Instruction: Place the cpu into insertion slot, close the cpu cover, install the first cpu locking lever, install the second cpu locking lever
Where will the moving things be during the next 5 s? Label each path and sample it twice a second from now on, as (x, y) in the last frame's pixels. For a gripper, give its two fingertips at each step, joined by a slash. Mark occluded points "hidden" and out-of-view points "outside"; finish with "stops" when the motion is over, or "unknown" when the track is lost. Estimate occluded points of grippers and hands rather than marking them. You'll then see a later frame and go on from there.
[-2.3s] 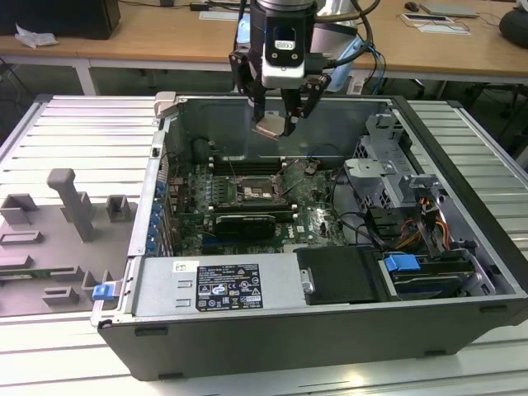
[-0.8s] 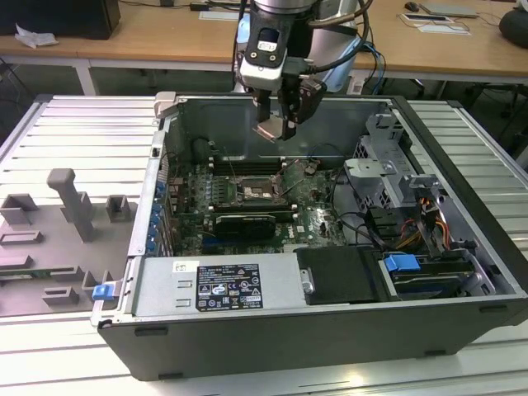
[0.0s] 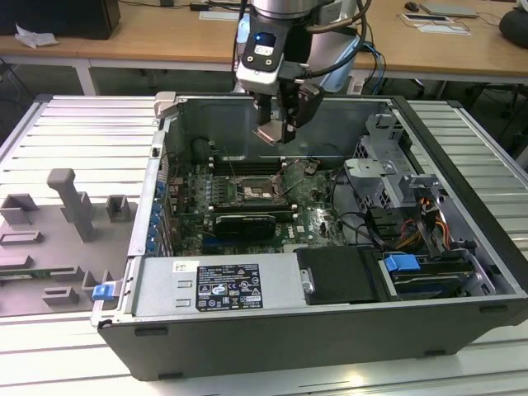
silver cpu chip: (271, 131) (271, 133) (271, 135) (271, 136) (271, 138) (271, 140) (271, 141) (271, 143) (270, 146) (269, 149) (269, 153)
gripper: (286, 142)/(266, 127) (285, 144)/(268, 128) (285, 146)/(269, 130) (284, 148)/(269, 131) (283, 150)/(270, 132) (281, 151)/(271, 134) (280, 153)/(270, 135) (279, 155)/(271, 136) (278, 157)/(271, 138) (276, 160)/(271, 141) (274, 165)/(270, 147)

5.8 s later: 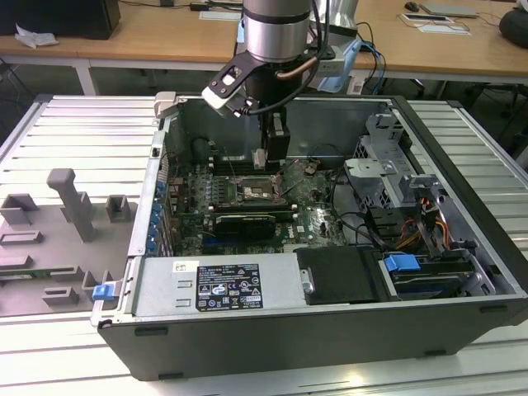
silver cpu chip: (267, 158) (266, 161) (265, 164) (263, 168) (262, 172) (261, 176) (260, 179) (259, 182) (258, 184) stops
gripper: (272, 171)/(268, 152) (271, 173)/(267, 155) (270, 177)/(266, 159) (268, 181)/(265, 162) (265, 184)/(262, 166) (264, 188)/(260, 170) (263, 191)/(259, 173) (261, 193)/(258, 176) (260, 196)/(257, 178) stops

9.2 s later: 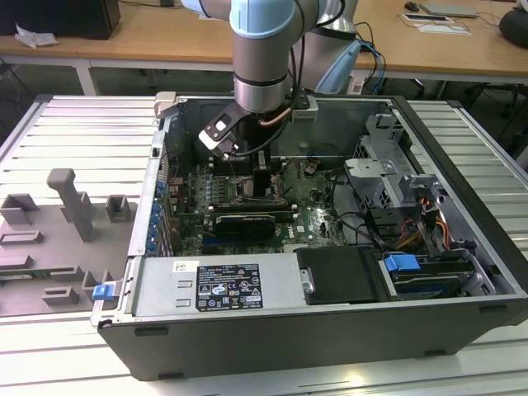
gripper: (260, 196)/(257, 176) (259, 192)/(258, 180) (258, 186)/(258, 185) (259, 185)/(258, 184) (259, 184)/(258, 184) (259, 183)/(259, 183) (259, 181)/(259, 181) (260, 180)/(260, 180) (261, 173)/(261, 172) (265, 170)/(265, 170) (266, 168)/(266, 168)

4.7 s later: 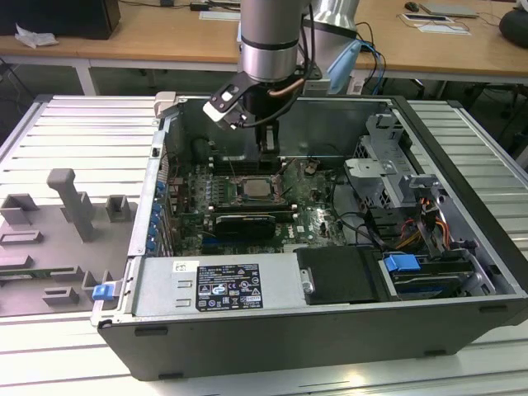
metal cpu socket cover: (290, 177) (290, 177) (290, 177) (290, 177) (290, 177) (290, 177) (290, 177) (288, 177) (285, 176) (282, 176) (279, 174)
gripper: (265, 170)/(265, 169) (270, 168)/(270, 168) (274, 163)/(274, 163) (282, 163)/(282, 163) (288, 163)/(288, 163) (293, 163)/(293, 163) (298, 164)/(298, 163) (305, 164)/(304, 164) (309, 166)/(309, 166) (304, 169)/(303, 169) (292, 170)/(292, 170)

